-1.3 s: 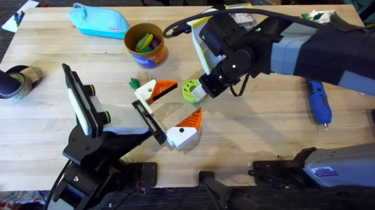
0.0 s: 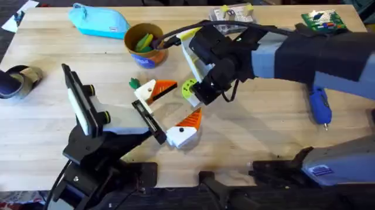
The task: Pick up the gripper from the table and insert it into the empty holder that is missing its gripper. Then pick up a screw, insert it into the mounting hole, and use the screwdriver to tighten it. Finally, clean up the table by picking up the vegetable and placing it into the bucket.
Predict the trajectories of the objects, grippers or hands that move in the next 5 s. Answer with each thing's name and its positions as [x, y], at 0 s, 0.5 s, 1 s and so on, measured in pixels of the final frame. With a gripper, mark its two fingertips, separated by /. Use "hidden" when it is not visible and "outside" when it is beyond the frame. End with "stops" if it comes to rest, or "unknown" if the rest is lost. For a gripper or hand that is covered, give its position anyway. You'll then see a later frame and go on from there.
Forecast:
right gripper: [194, 100]/[200, 103] [193, 98]/[199, 101] [194, 97]/[199, 101] [193, 96]/[197, 99] [196, 95]/[200, 98] [199, 93]/[203, 96] [202, 92]/[206, 94] [183, 61]/[187, 64] [152, 80]/[156, 83] [151, 85]/[155, 88] [151, 86]/[154, 89]

